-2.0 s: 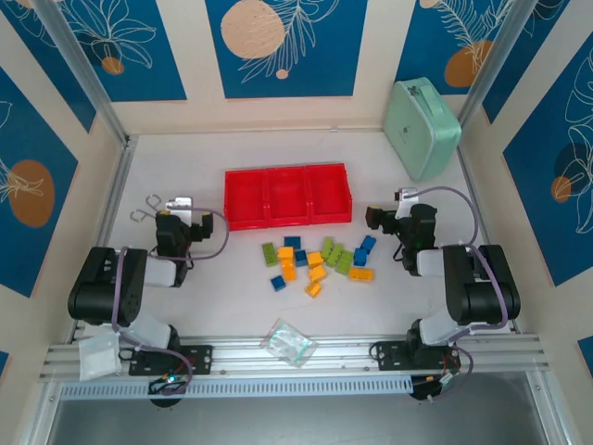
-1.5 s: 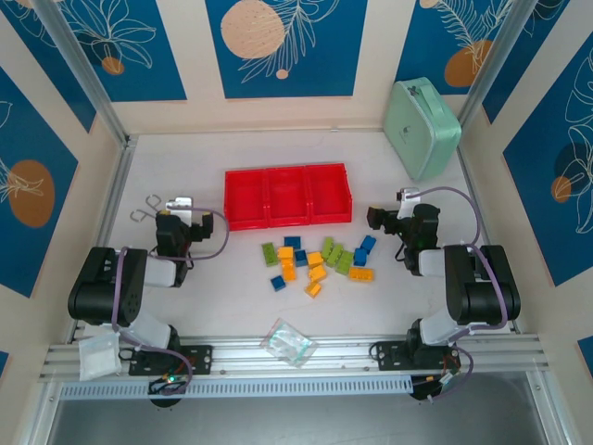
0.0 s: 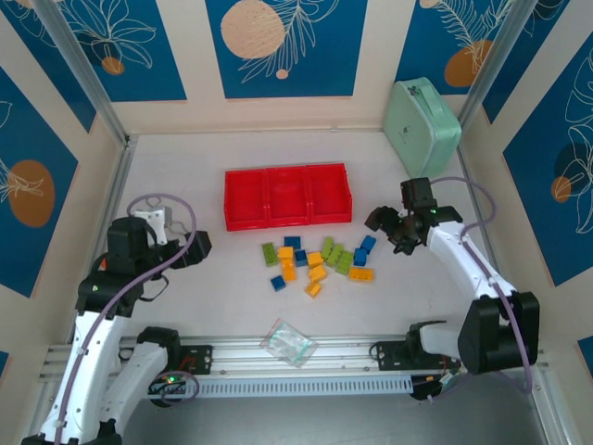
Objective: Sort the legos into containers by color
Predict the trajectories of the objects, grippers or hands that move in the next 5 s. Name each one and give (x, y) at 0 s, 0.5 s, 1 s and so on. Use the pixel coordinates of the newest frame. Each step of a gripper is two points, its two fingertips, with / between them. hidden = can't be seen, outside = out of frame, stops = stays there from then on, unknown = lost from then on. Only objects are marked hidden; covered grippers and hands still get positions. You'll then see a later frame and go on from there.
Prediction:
blue lego brick: (368, 244) (368, 244) (368, 244) (368, 245) (370, 242) (363, 212) (333, 174) (326, 185) (319, 184) stops
robot's left gripper: (175, 244)/(207, 237) (189, 252)/(219, 251) (199, 246)/(226, 249) (222, 257)/(246, 265) stops
robot's right gripper: (374, 226)/(396, 242) (365, 233)/(387, 245) (361, 232)/(379, 240) (363, 236)/(378, 242) (368, 243)/(378, 246) (364, 201)/(373, 204) (330, 172)/(339, 173) (322, 183)/(331, 184) (318, 182)/(333, 182) (343, 201)/(367, 205) (355, 242)/(376, 246)

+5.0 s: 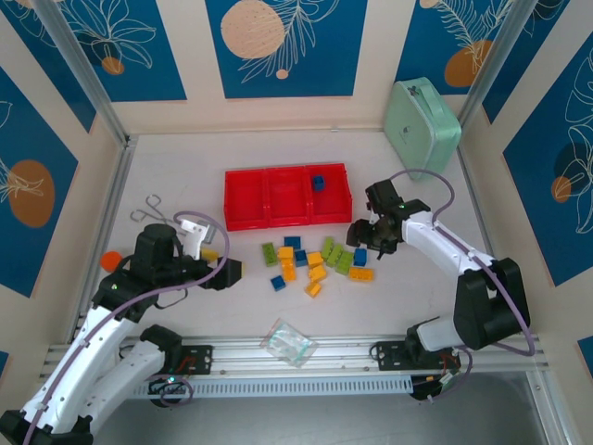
blue lego brick: (360, 257) (360, 257) (362, 258) (356, 227) (330, 197) (327, 201) stops
robot's right gripper: (355, 242)/(376, 246) (356, 249)/(371, 252) (358, 251)/(369, 254) (354, 221)/(363, 222) (326, 190)/(335, 190) (322, 194)/(333, 194) (322, 189)/(338, 190) (349, 237)/(376, 246) (360, 257)/(382, 280) (364, 266)/(382, 288) (359, 267)/(371, 287)

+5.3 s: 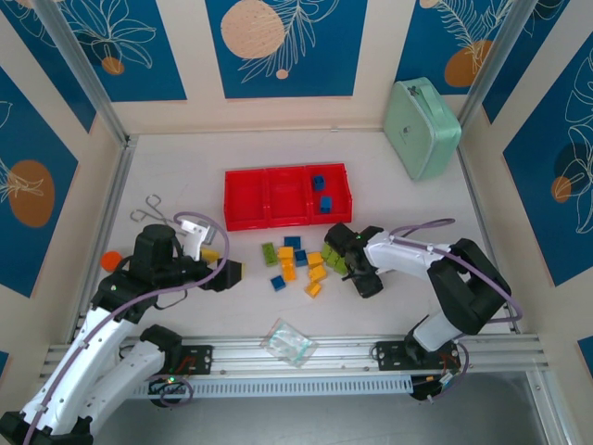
long orange lego brick: hidden hidden hidden (298, 166) (283, 187) (289, 193) (293, 194) stops
robot's right gripper: (362, 271)/(371, 287) (374, 271)/(376, 274) (350, 197)/(355, 199) (291, 171)/(295, 170) (285, 195)/(290, 194) (279, 187)/(290, 185) (284, 193)/(302, 191) (333, 231)/(355, 235) (340, 254)/(357, 258) (333, 251)/(348, 254) (335, 251)/(351, 254)

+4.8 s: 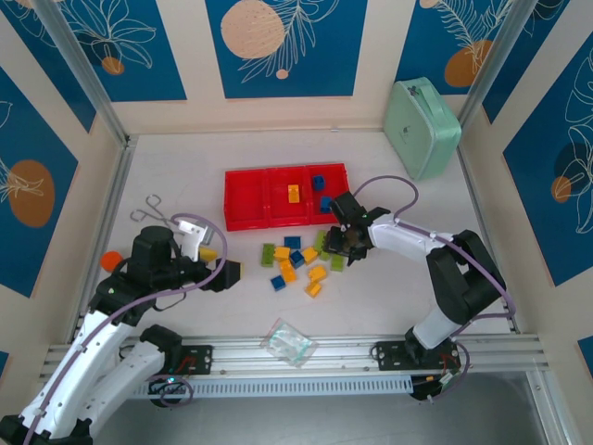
green lego brick: (337, 260) (337, 260) (338, 260) (336, 245) (329, 208) (284, 198) (248, 191) stops
robot's right gripper: (332, 249)/(347, 252) (332, 256)/(350, 259) (333, 264)/(351, 266) (340, 265)/(350, 265) (329, 218)/(338, 218) (268, 180)/(276, 180) (247, 200)/(257, 200) (246, 197)/(263, 196) (306, 220)/(328, 221) (326, 245)/(342, 247) (334, 244)/(347, 245)

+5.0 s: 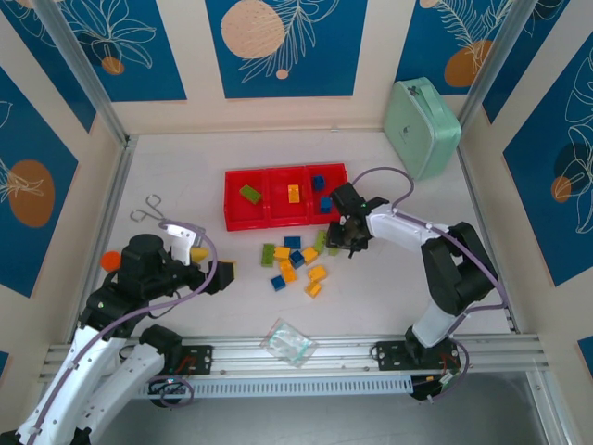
green lego brick: (334, 244) (334, 244) (336, 243) (339, 243) (279, 194) (238, 195) (237, 197) (245, 199) stops
robot's right gripper: (335, 244)/(347, 245) (336, 238)/(352, 240) (329, 245)/(344, 247) (338, 247)/(345, 247) (278, 200)/(285, 199) (239, 200)/(245, 199) (237, 202)/(245, 200) (245, 198)/(268, 194) (315, 225)/(344, 231) (319, 234)/(344, 241) (324, 240)/(337, 243)

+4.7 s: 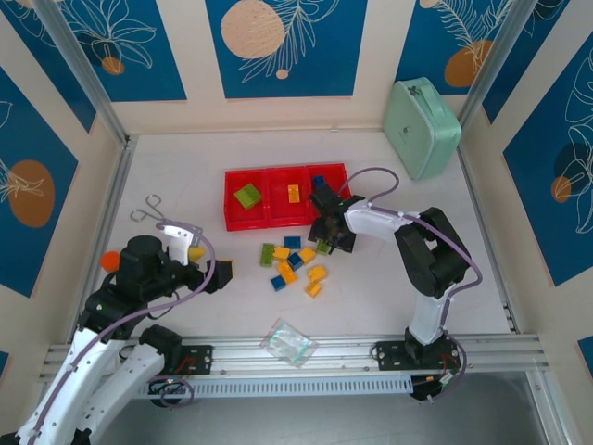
green lego brick: (323, 243) (327, 244) (298, 232) (268, 220) (244, 212) stops
robot's left gripper: (206, 251)/(233, 261) (206, 251)/(233, 261) (206, 251)/(233, 261) (206, 251)/(233, 261) (205, 251)/(233, 261) (218, 264)/(246, 268) (238, 260)/(266, 267) (250, 258)/(273, 265) (259, 255)/(272, 259) (252, 248)/(261, 250) (230, 205)/(241, 204)
robot's right gripper: (319, 239)/(342, 245) (326, 240)/(333, 241) (284, 192)/(291, 192) (243, 191)/(250, 189) (231, 196)/(255, 189) (278, 184)/(310, 177) (358, 222)/(388, 226) (360, 223)/(388, 226) (360, 223)/(387, 228) stops

